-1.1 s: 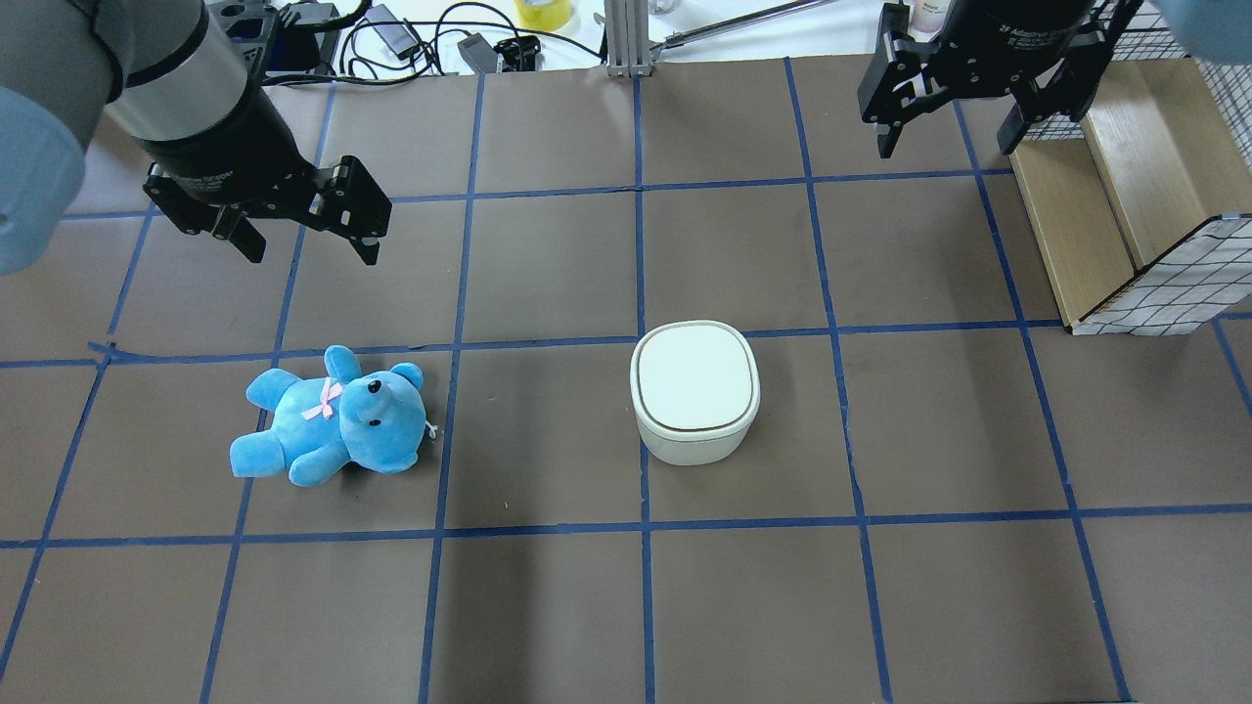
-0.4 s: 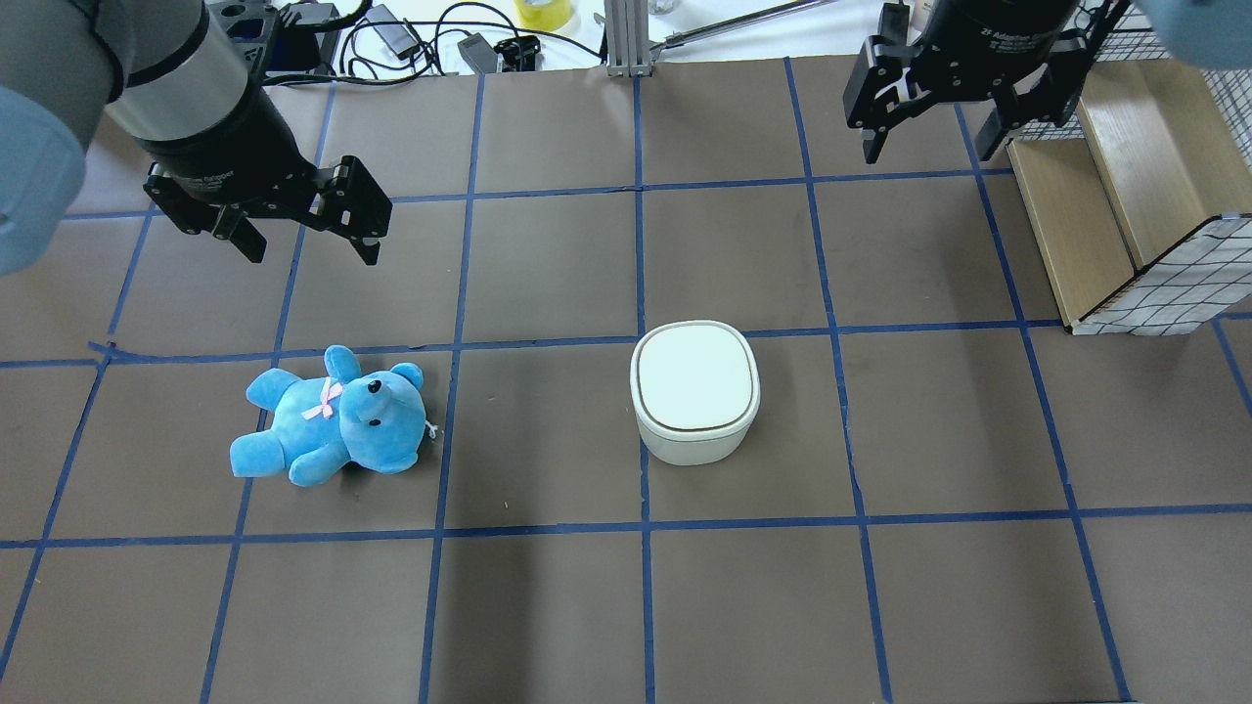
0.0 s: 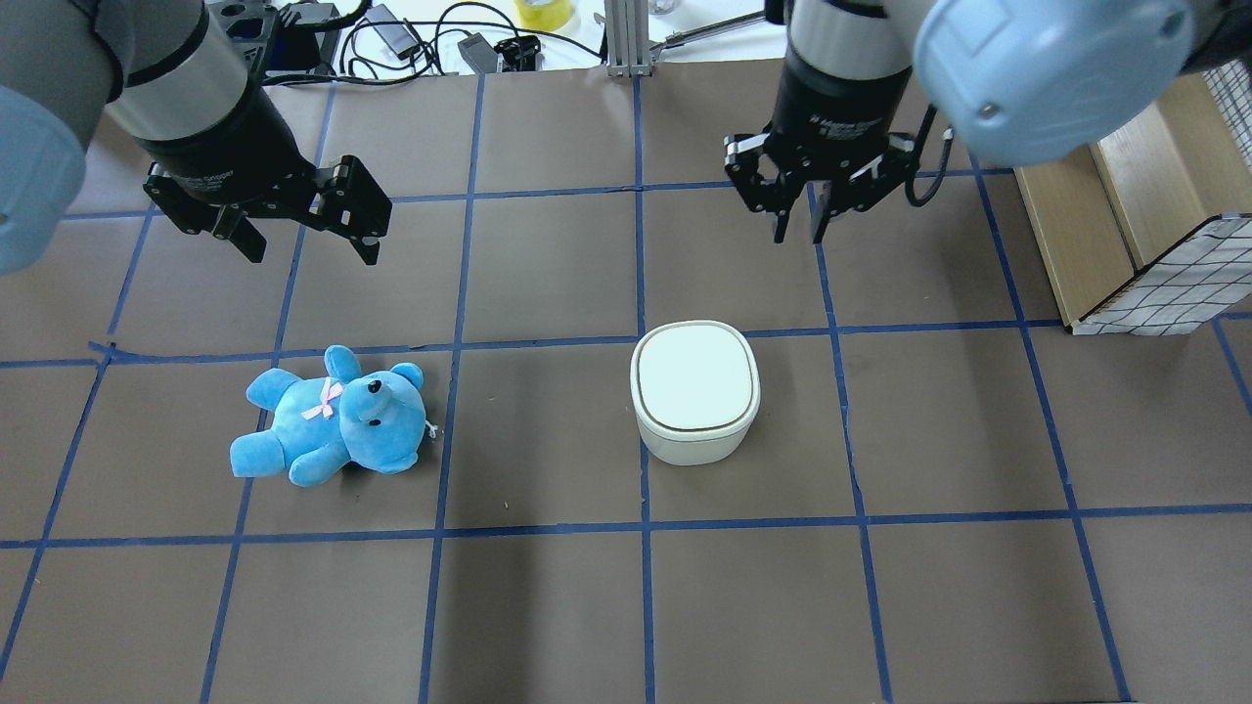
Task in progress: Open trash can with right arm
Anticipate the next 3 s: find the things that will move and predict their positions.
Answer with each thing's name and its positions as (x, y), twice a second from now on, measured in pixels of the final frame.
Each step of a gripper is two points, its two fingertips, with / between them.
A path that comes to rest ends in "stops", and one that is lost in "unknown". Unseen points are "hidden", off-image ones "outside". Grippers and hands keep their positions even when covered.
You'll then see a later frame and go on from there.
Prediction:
robot's right gripper: (777, 235)/(821, 235) (727, 323)/(727, 323) (712, 374)/(712, 374) (713, 388)/(713, 388) (713, 369)/(715, 369) (714, 274)/(789, 271) (804, 188)/(913, 178)

